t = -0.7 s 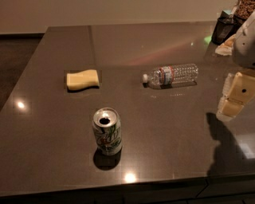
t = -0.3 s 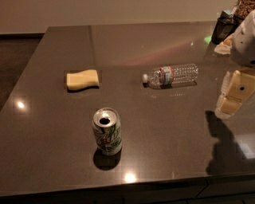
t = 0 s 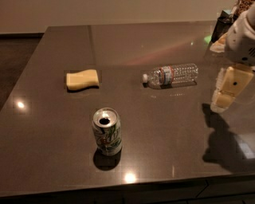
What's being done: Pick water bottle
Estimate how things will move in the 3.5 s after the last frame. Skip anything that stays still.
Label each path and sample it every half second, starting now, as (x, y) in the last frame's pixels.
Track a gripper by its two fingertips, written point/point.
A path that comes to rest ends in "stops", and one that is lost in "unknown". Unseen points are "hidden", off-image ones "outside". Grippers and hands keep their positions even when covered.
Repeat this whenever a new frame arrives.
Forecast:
clear plastic water bottle: (171, 75) (171, 75) (171, 75) (171, 75) (171, 75) (172, 76) (172, 72) (173, 67)
robot gripper: (217, 109)/(212, 49) (207, 97)/(200, 47) (197, 90)/(189, 47) (189, 87)/(181, 50) (185, 89)/(177, 54) (177, 87)/(174, 64) (175, 81)/(173, 64) (176, 75)/(174, 59)

